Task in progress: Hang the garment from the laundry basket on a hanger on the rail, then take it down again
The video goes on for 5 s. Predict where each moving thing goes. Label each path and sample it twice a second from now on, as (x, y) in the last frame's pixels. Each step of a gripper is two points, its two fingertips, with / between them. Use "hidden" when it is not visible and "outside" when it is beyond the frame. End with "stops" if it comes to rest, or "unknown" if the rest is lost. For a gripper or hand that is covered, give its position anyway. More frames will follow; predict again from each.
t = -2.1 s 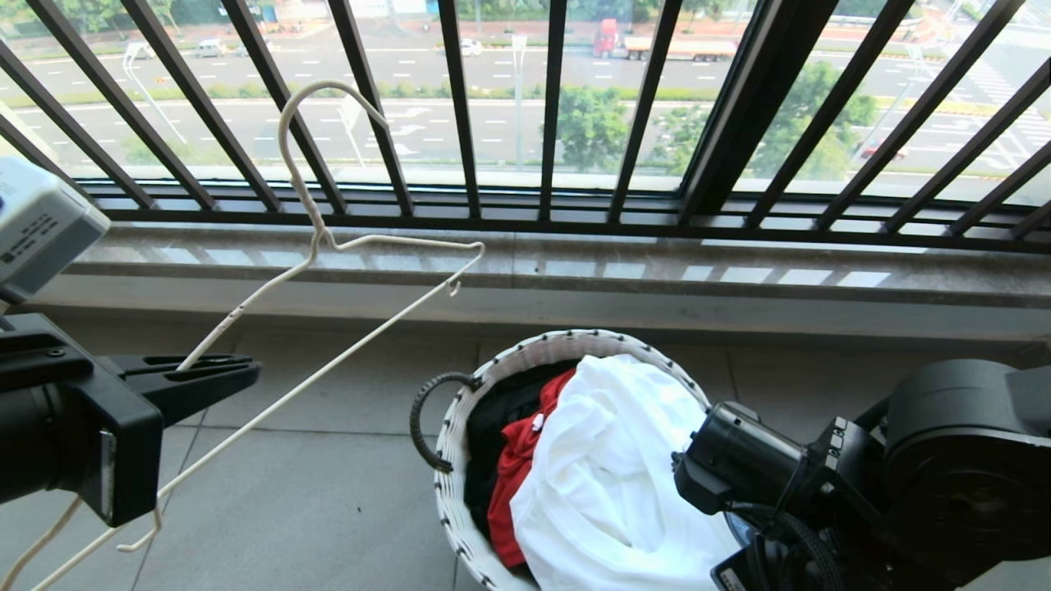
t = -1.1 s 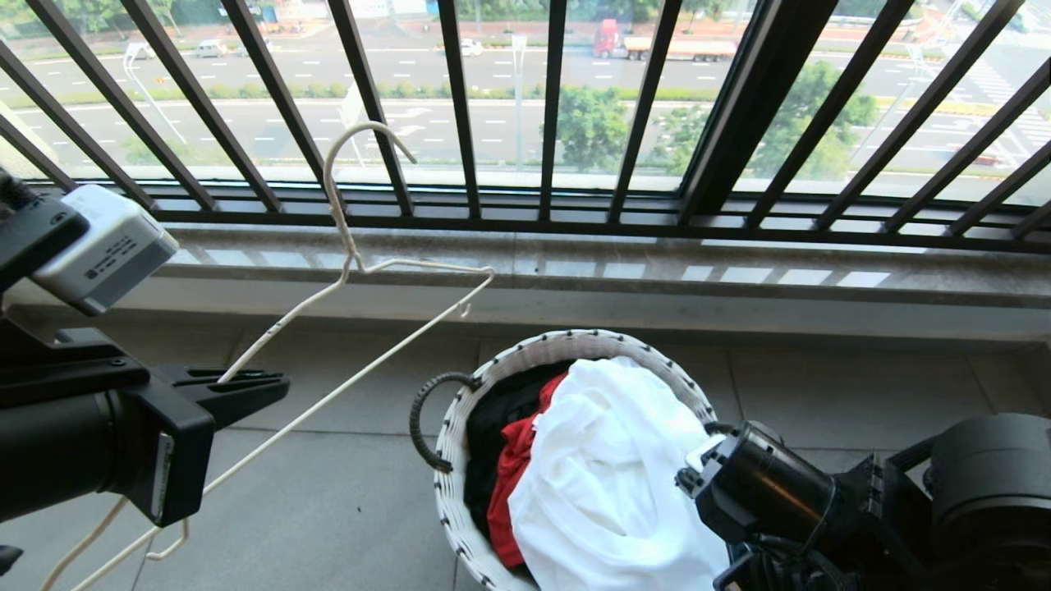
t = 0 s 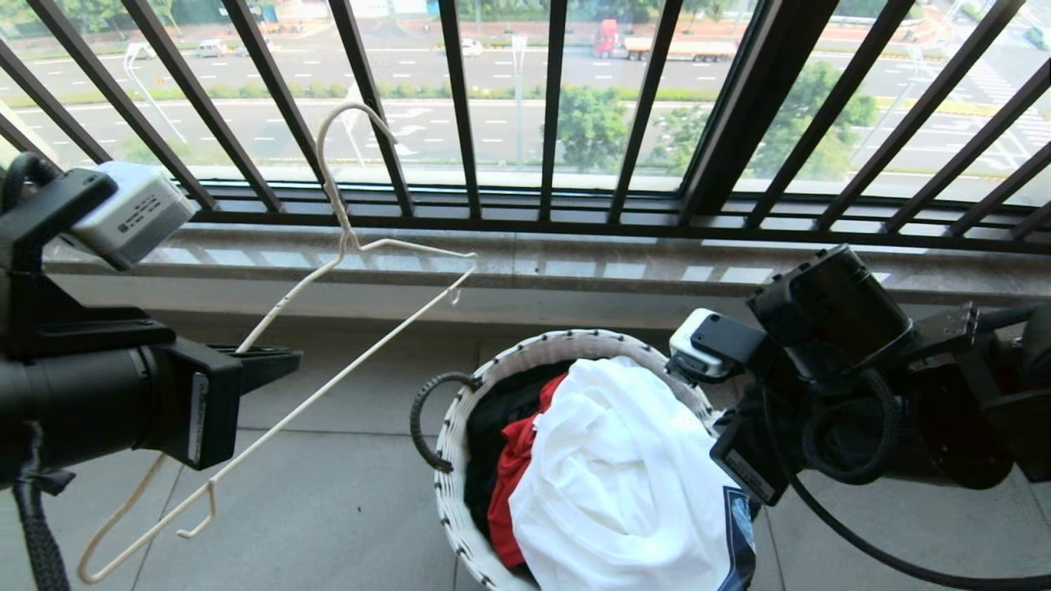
cream wire hanger: (305, 332) (308, 330) (305, 320) (303, 319) (292, 309) (292, 310) (293, 311) (294, 312) (295, 313) (298, 317) (305, 324)
robot's left gripper: (265, 369)/(272, 372) (295, 354)/(301, 356) (263, 354)/(271, 356) (262, 351)/(269, 353) (253, 346)/(260, 348) (253, 347)/(260, 349) (253, 348)/(261, 350) stops
robot's right gripper: (697, 428)/(698, 426) (682, 458)/(702, 429) (626, 466)/(674, 409) (606, 497)/(656, 427) (611, 469)/(669, 403) (622, 453)/(683, 390) (625, 464)/(683, 398) (654, 438)/(719, 374) (664, 409)/(737, 350) (650, 372)/(730, 322) (620, 397)/(691, 343)

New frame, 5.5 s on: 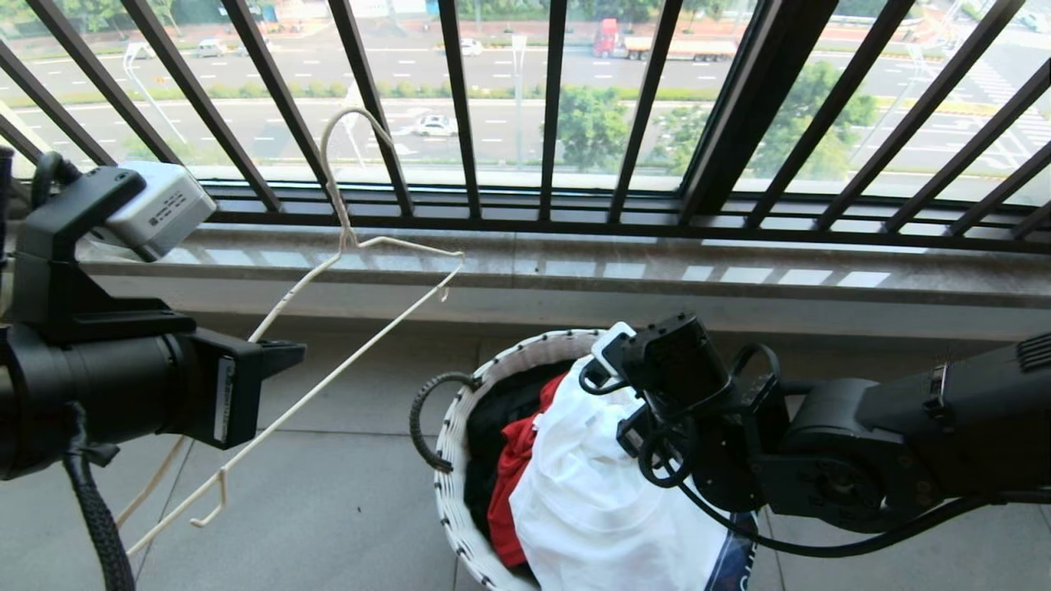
cream wire hanger: (310, 330) (320, 322) (320, 325) (317, 322) (314, 319) (311, 315) (311, 317) (312, 319) (309, 314) (298, 305) (290, 300)
robot's left gripper: (268, 361)/(276, 363) (282, 354)/(289, 356) (283, 356)/(290, 358) (282, 355)/(289, 357) (276, 352)/(283, 354) (269, 348)/(276, 350) (270, 351)/(277, 353) (270, 351)/(277, 353) (267, 348)/(275, 350) (259, 341)/(266, 343) (254, 335)/(261, 337)
robot's right gripper: (608, 420)/(672, 364) (604, 430)/(664, 370) (631, 426)/(690, 366) (651, 425)/(710, 366) (674, 384)/(745, 332) (671, 367)/(745, 319) (661, 377)/(730, 329) (647, 383)/(712, 335) (646, 385)/(708, 338) (668, 371)/(698, 349) (680, 348)/(681, 347)

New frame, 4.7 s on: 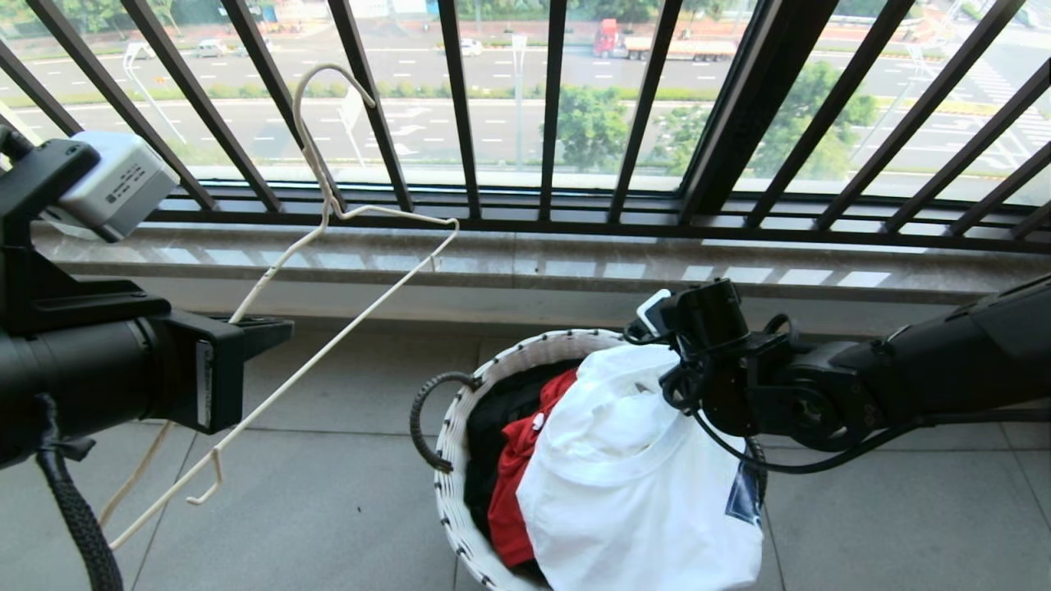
white T-shirt with navy print: (640, 473) (642, 467) (642, 461) (643, 452) (643, 447) (641, 447) (632, 447) (625, 449) (619, 456) (617, 461) (617, 466)
robot's right gripper: (683, 359)/(686, 357) (674, 339)/(676, 338) (657, 312)/(659, 311) (660, 287)/(662, 286) (662, 283)/(664, 282) (659, 290)/(661, 288) (657, 292)/(660, 291) (651, 300)/(654, 298) (646, 306)/(649, 305) stops

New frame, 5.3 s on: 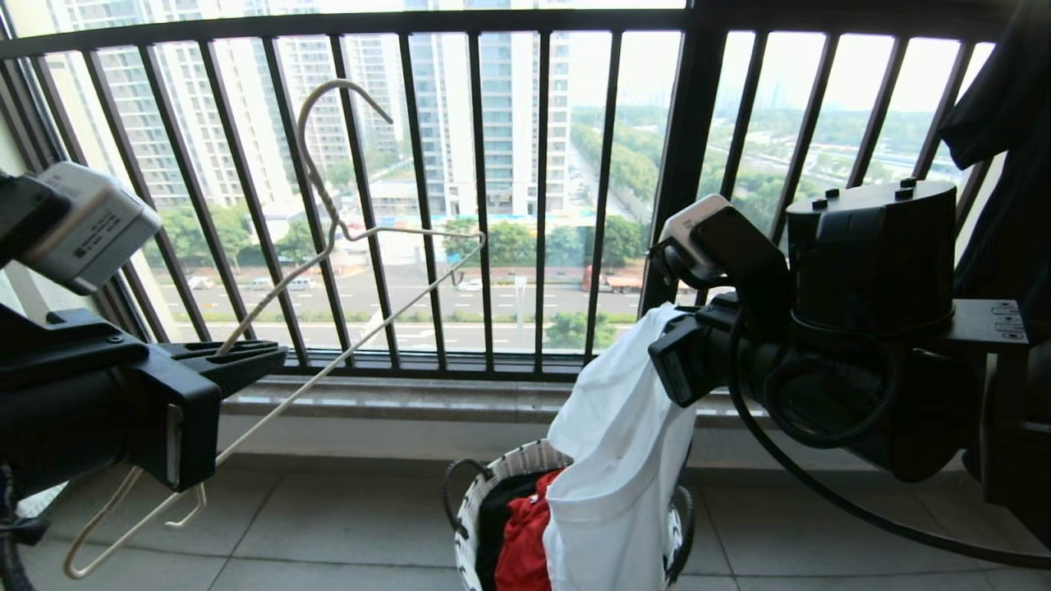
cream wire hanger: (291, 320) (351, 403) (327, 409) (327, 432) (332, 442) (352, 435) (367, 414) (368, 390) (358, 376) (373, 354) (390, 366)
white T-shirt with navy print: (617, 469) (614, 459) (605, 453) (599, 444) (592, 443) (586, 444) (582, 443) (581, 438) (586, 434) stops
robot's left gripper: (252, 361)/(259, 364) (305, 437)/(311, 442) (280, 433)/(286, 439) (258, 470)/(263, 478) (266, 483)/(271, 491) (292, 468)/(297, 475) (308, 430)/(314, 437) (303, 415)/(309, 421) (294, 406)/(302, 411) (321, 374)/(328, 379) (336, 389)/(343, 394)
robot's right gripper: (640, 313)/(642, 312) (631, 294)/(633, 293) (618, 275)/(620, 274) (610, 262)/(612, 262) (595, 262)/(597, 262) (587, 262)/(590, 262) (580, 256)/(583, 256) (600, 242)/(602, 242) (606, 239)/(609, 239) stops

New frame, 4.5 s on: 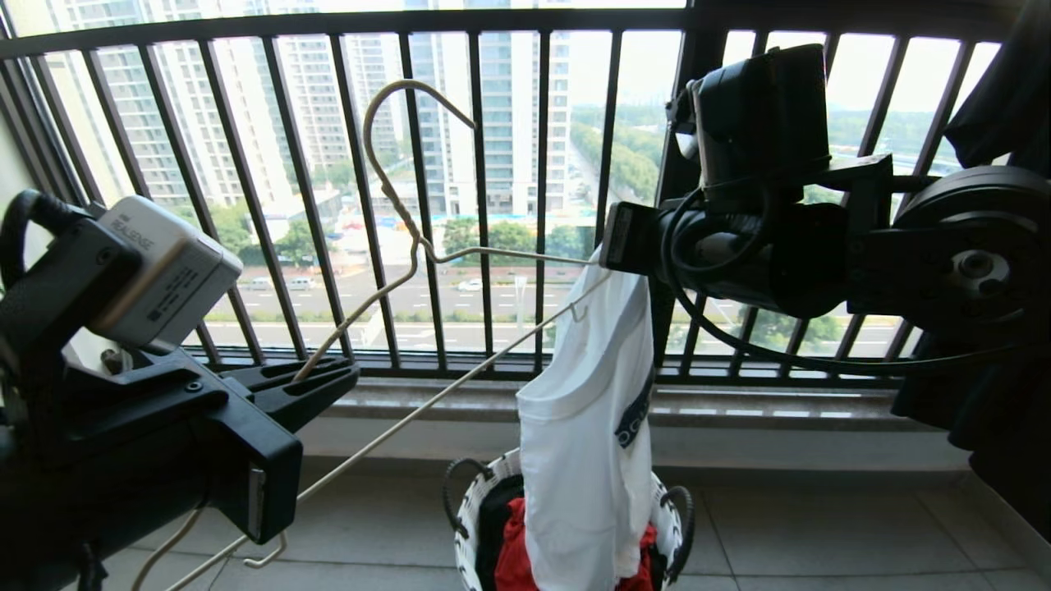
cream wire hanger: (374, 353) (391, 367) (404, 368) (417, 369) (427, 369) (407, 354) (398, 349) (425, 342) (452, 335) (468, 324) (468, 289)
white T-shirt with navy print: (588, 430) (591, 430) (588, 432) (585, 435) (582, 436) (578, 434) (578, 435) (577, 435) (576, 435) (561, 424) (543, 405)
robot's left gripper: (322, 375)/(329, 379) (337, 390)/(344, 395) (353, 410)/(360, 415) (359, 402)/(366, 407) (375, 396)/(382, 400) (348, 372)/(355, 376) (340, 363)/(347, 367) (365, 348)/(373, 351) (394, 346)/(401, 349) (407, 338)/(414, 340) (414, 318)/(421, 321)
robot's right gripper: (604, 240)/(607, 241) (610, 233)/(613, 234) (611, 236)/(614, 236) (594, 246)/(596, 246) (589, 246)/(592, 246) (594, 238)/(596, 238) (590, 248)/(592, 248) (580, 255)/(583, 255) (549, 269)/(552, 269) (519, 249)/(521, 249) (501, 212)/(503, 212)

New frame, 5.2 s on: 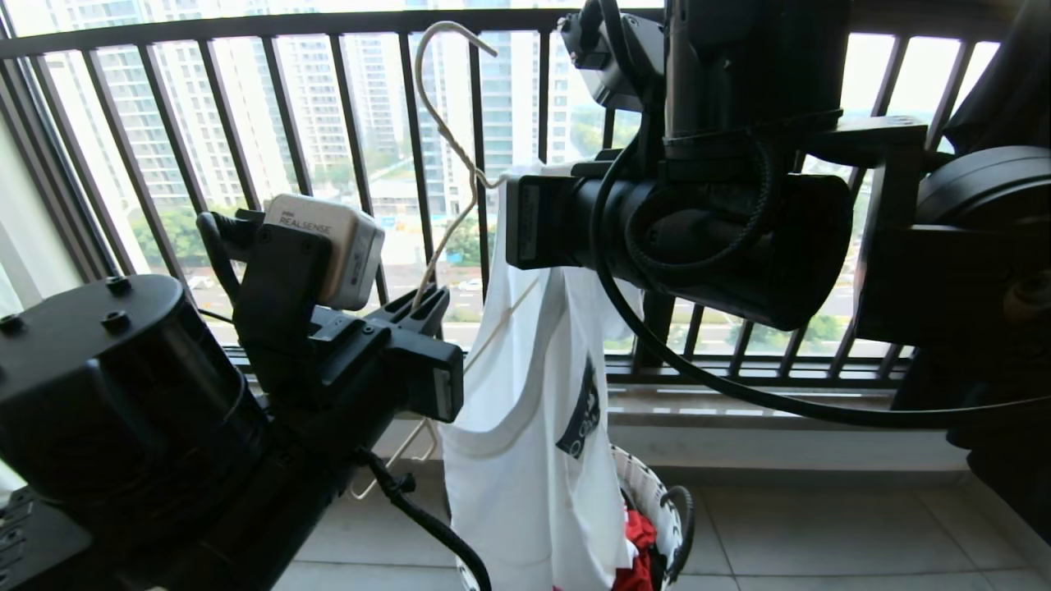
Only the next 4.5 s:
cream wire hanger: (468, 276) (477, 281) (474, 258) (468, 243) (463, 235) (458, 224) (452, 213) (445, 201) (439, 190) (444, 183)
white T-shirt with navy print: (535, 397) (538, 399) (536, 374) (534, 361) (534, 356) (525, 344) (514, 336) (502, 328) (489, 321) (494, 309)
robot's left gripper: (415, 297)/(422, 299) (426, 303)/(434, 305) (421, 273)/(428, 274) (414, 257)/(422, 257) (418, 255)/(426, 256) (415, 250)/(423, 250) (412, 233)/(420, 234) (398, 206)/(407, 206) (396, 203)/(405, 202) (393, 178)/(402, 177)
robot's right gripper: (499, 206)/(502, 206) (488, 200)/(491, 200) (473, 196)/(476, 195) (462, 178)/(466, 178) (444, 185)/(447, 184) (434, 181)/(438, 180) (433, 165)/(436, 164) (401, 173)/(472, 156) (470, 141)/(550, 125) (654, 105)/(657, 105)

